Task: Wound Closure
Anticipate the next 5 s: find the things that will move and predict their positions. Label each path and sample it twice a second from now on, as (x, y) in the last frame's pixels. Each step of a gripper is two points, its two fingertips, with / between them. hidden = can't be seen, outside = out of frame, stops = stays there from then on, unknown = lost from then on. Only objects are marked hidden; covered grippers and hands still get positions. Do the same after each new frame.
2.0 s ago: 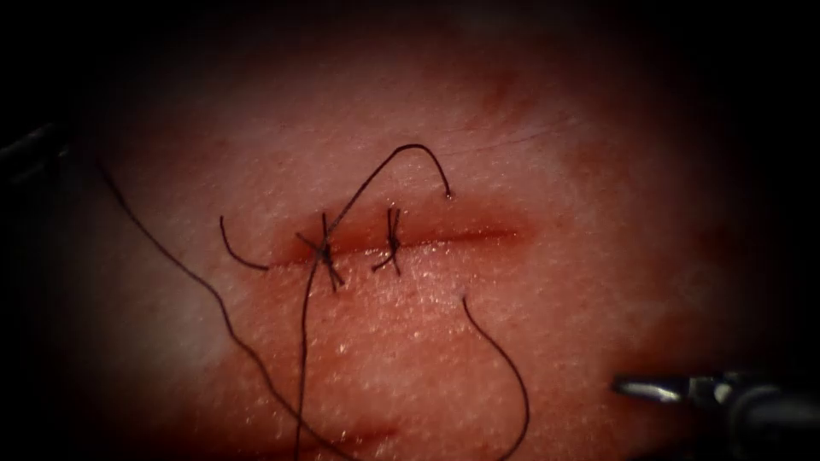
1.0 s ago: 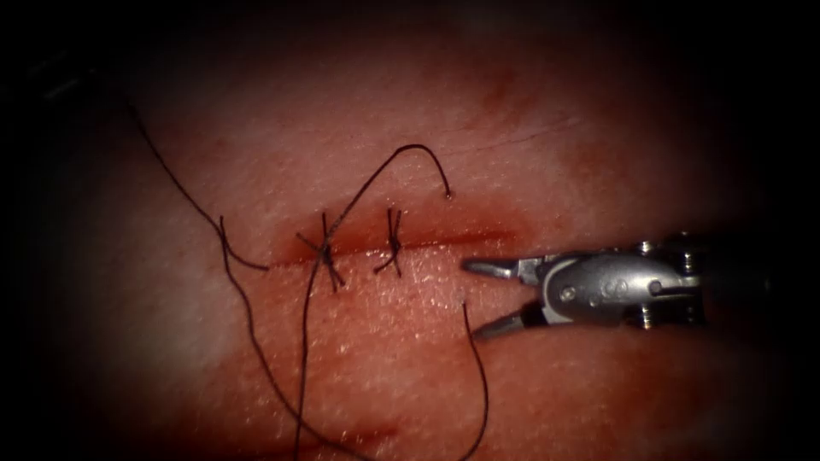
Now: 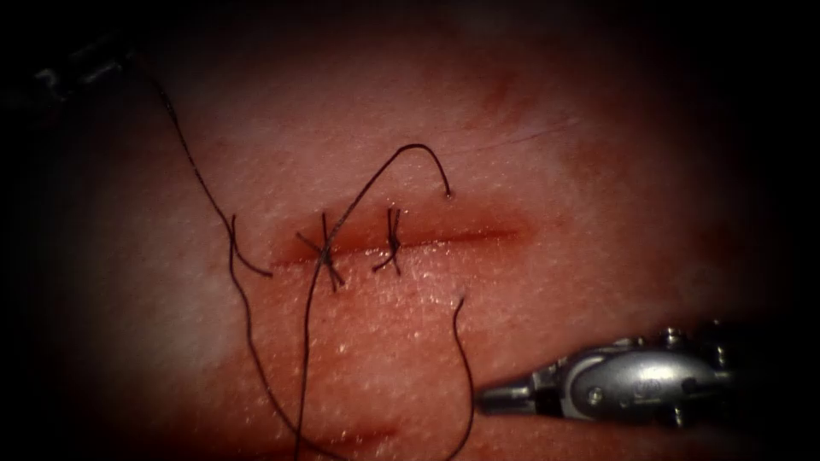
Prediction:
black suture thread with needle: (327, 302) (327, 302) (330, 296) (331, 313) (345, 285) (382, 281) (381, 278) (378, 277) (378, 277) (370, 281) (350, 291)
right gripper: (477, 396)/(478, 407) (461, 302)/(468, 363) (453, 306)/(455, 329) (458, 423)/(459, 433) outside outside (742, 432)/(746, 441) (604, 332)/(610, 380) (484, 259)/(492, 335) (462, 295)/(469, 356) (469, 378)/(474, 409)

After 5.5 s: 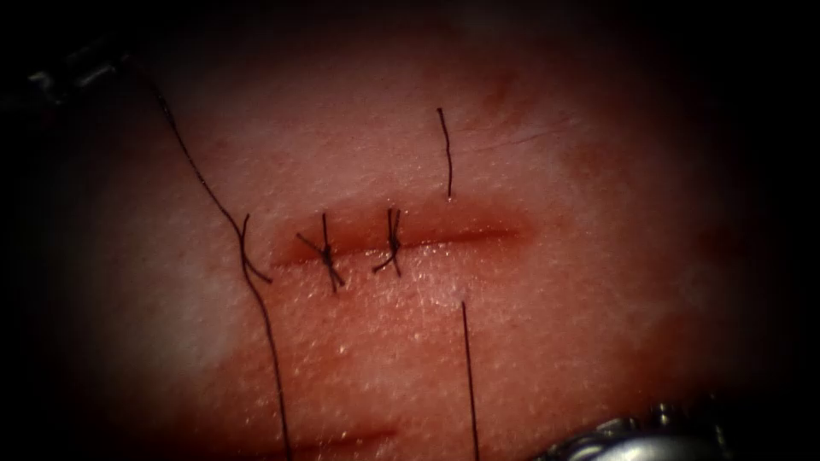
black suture thread with needle: (331, 301) (331, 305) (314, 301) (314, 301) (314, 301) (314, 301) (314, 301) (311, 300) (301, 295) (301, 295) (314, 292)
left gripper: (123, 45)/(131, 61) (129, 44)/(137, 59) (172, 131)/(172, 137) (299, 177)/(302, 233) (426, 224)/(431, 329) (549, 333)/(531, 415) (597, 402)/(580, 449) (573, 408)/(571, 422) (495, 343)/(493, 361) (493, 336)/(491, 352) (506, 337)/(498, 378)
right gripper: (477, 459)/(478, 459) outside (521, 424)/(523, 432) (595, 366)/(596, 411) (668, 307)/(670, 390) (667, 273)/(664, 361) (660, 267)/(656, 354) (628, 260)/(625, 347) (504, 240)/(508, 325) (413, 257)/(422, 334) (438, 223)/(443, 273)

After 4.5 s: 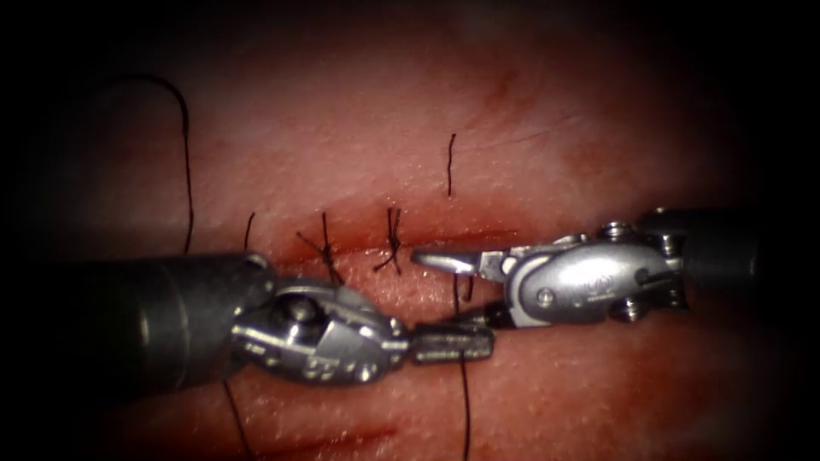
black suture thread with needle: (301, 295) (314, 292) (328, 289) (337, 286) (341, 284) (347, 284) (321, 279) (301, 271) (301, 265) (301, 259) (303, 255)
left gripper: (493, 336)/(491, 352) (506, 337)/(498, 378) (519, 339)/(506, 403) (533, 375)/(512, 442) (541, 423)/(529, 456) (537, 448)/(534, 457) (447, 407)/(445, 418) (373, 364)/(372, 379) (346, 347)/(345, 361) (318, 329)/(318, 344) (323, 297)/(323, 312)
right gripper: (413, 257)/(422, 334) (438, 223)/(443, 273) (463, 188)/(464, 213) (473, 168)/(472, 181) (472, 165)/(471, 176) (472, 166)/(471, 177) (490, 189)/(488, 200) (518, 189)/(517, 201) (547, 163)/(547, 176) (576, 138)/(576, 152) (529, 158)/(529, 173)

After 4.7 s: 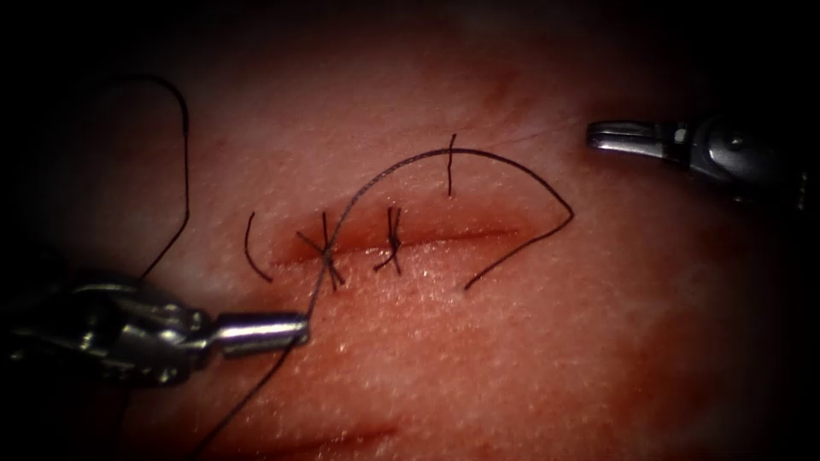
black suture thread with needle: (301, 256) (305, 255) (310, 260) (322, 274) (334, 277) (337, 266) (340, 254) (344, 252) (347, 258) (338, 268) (333, 277)
left gripper: (307, 321)/(307, 337) (333, 281)/(333, 295) (372, 269)/(372, 281) (428, 311)/(428, 323) (452, 323)/(451, 336) (432, 261)/(432, 274) (413, 199)/(413, 212) (416, 175)/(416, 188) (434, 194)/(434, 207) (435, 280)/(434, 294) (414, 318)/(413, 332)
right gripper: (588, 128)/(588, 142) (489, 178)/(490, 194) (414, 205)/(416, 224) (385, 181)/(381, 226) (384, 161)/(377, 241) (402, 188)/(406, 262) (421, 216)/(435, 282) (427, 250)/(443, 303) (426, 255)/(435, 300) (428, 146)/(425, 223) (452, 151)/(443, 230)

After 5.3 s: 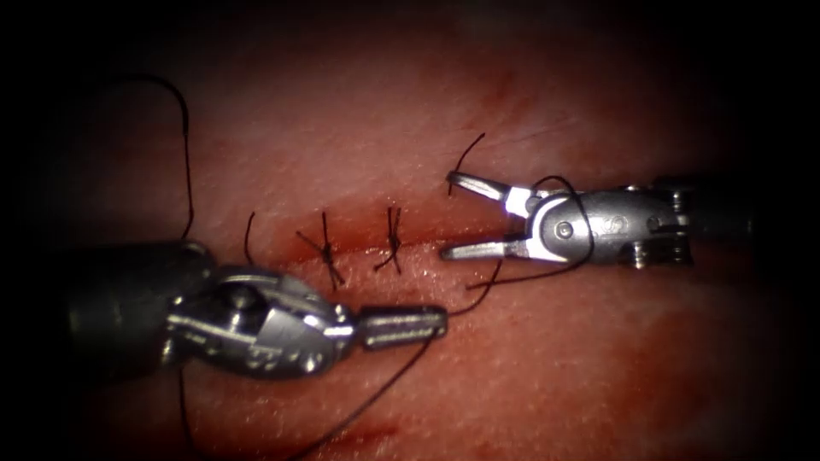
black suture thread with needle: (340, 282) (343, 241) (341, 254) (339, 279) (354, 287) (357, 265) (348, 259) (340, 247) (338, 214) (335, 180) (337, 154)
left gripper: (447, 315)/(446, 330) (452, 133)/(454, 150) (438, 164)/(438, 178) (435, 265)/(435, 275) (475, 313)/(474, 325) (482, 266)/(481, 279) (476, 246)/(475, 259) (467, 215)/(466, 227) (443, 138)/(443, 148) (419, 61)/(419, 68) (400, 0)/(401, 4)
right gripper: (448, 175)/(442, 254) (438, 254)/(448, 311) (432, 271)/(443, 328) (434, 238)/(434, 297) (460, 196)/(441, 263) (462, 165)/(437, 211) (456, 144)/(442, 169) (453, 136)/(447, 145) (457, 180)/(450, 188) (462, 223)/(454, 232) (466, 271)/(458, 280)

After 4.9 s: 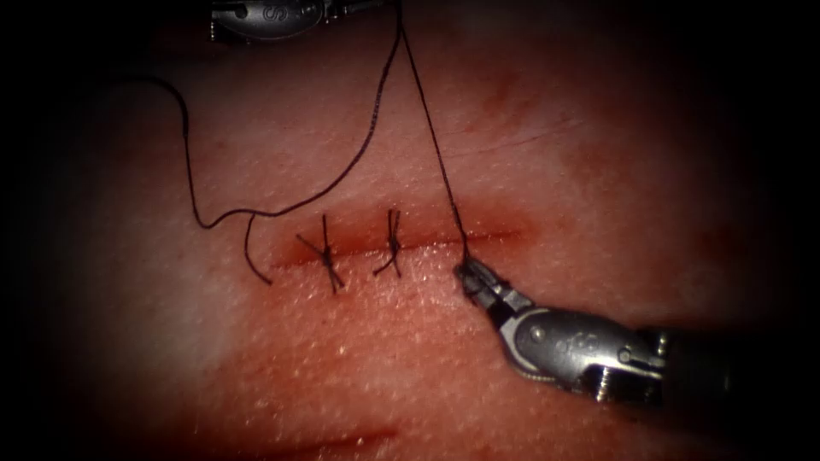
black suture thread with needle: (333, 154) (351, 154) (359, 150) (361, 144) (361, 152) (354, 176) (323, 213) (296, 244) (288, 263) (296, 281) (309, 280)
left gripper: (400, 0)/(401, 4) outside outside outside outside (430, 15)/(430, 27) (425, 108)/(425, 125) (412, 204)/(412, 223) (400, 272)/(400, 290) (413, 324)/(412, 341) (416, 303)/(414, 318)
right gripper: (465, 259)/(457, 268) (471, 319)/(461, 329) (469, 352)/(457, 362) (472, 343)/(458, 353) (471, 365)/(457, 374) (493, 375)/(448, 433) (509, 308)/(477, 378) (467, 273)/(456, 321) (356, 280)/(356, 293) (307, 238)/(306, 251) (329, 203)/(329, 217)

